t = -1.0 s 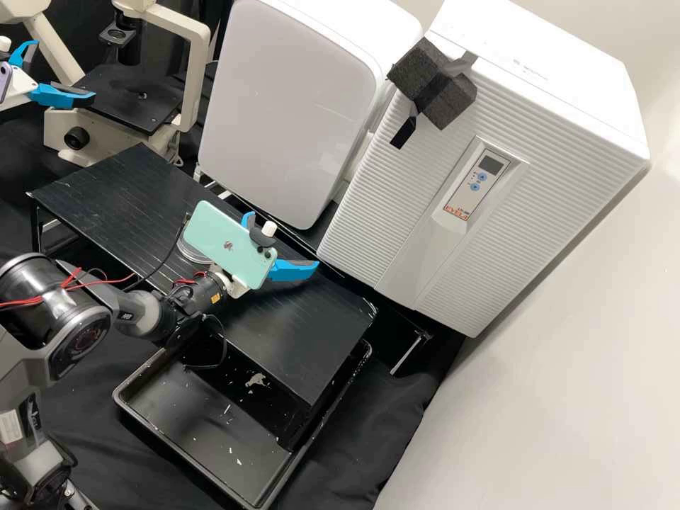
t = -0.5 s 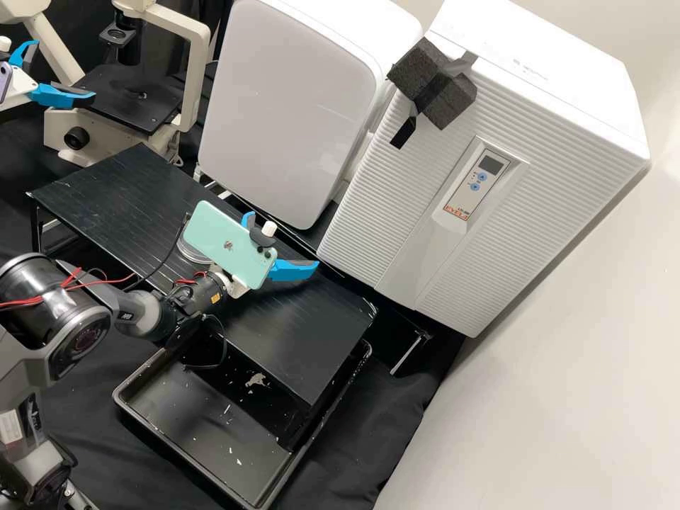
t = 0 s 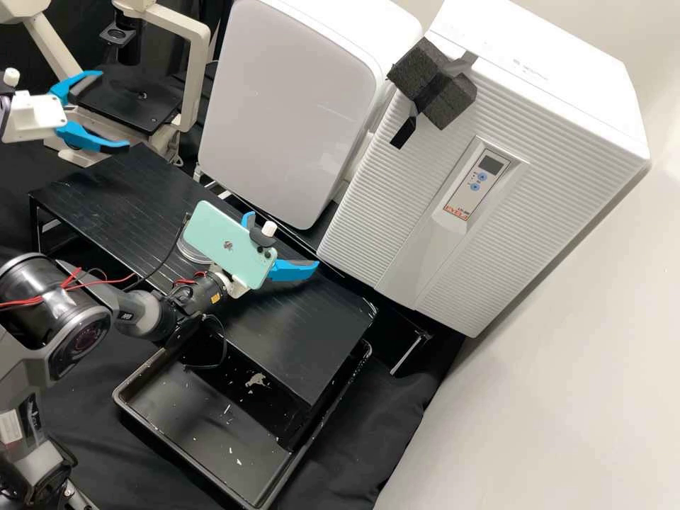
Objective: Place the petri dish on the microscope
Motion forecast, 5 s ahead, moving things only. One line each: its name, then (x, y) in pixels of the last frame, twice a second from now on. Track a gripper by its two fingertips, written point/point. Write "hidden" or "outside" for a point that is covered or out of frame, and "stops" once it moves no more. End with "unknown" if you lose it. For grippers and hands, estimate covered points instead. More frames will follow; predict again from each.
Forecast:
clear round petri dish: (201, 243) (201, 243) (201, 243) (201, 243) (201, 243) (201, 243) (203, 241) (204, 240) (183, 205) (144, 142) (123, 104)
left gripper: (130, 144)/(102, 73) (158, 220)/(165, 150) (179, 250)/(195, 183) (199, 269)/(217, 205) (198, 271)/(216, 207) (199, 269)/(216, 208) (206, 262)/(217, 213) (208, 261)/(216, 215) (189, 224)/(193, 181) (159, 157)/(145, 119) (142, 117)/(118, 83)

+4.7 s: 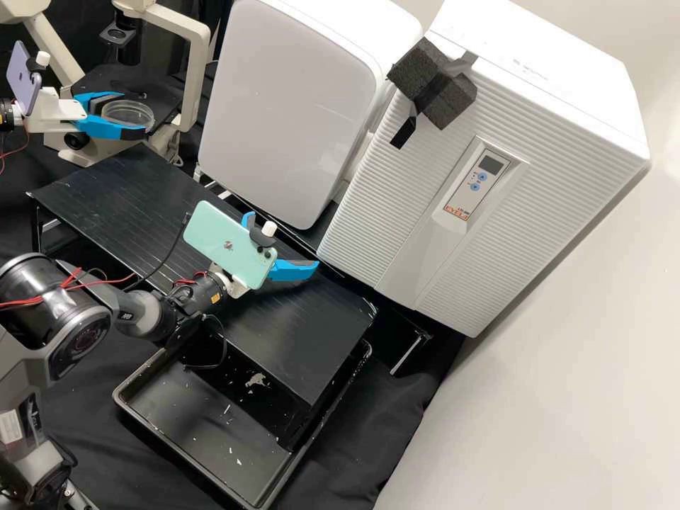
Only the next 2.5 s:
clear round petri dish: (127, 116) (120, 96) (115, 81) (119, 83) (124, 84) (126, 85)
left gripper: (147, 130)/(124, 95) (138, 109)/(113, 76) (133, 93)/(105, 61) (140, 96)/(108, 62) (148, 98)/(112, 63) (152, 100)/(114, 64)

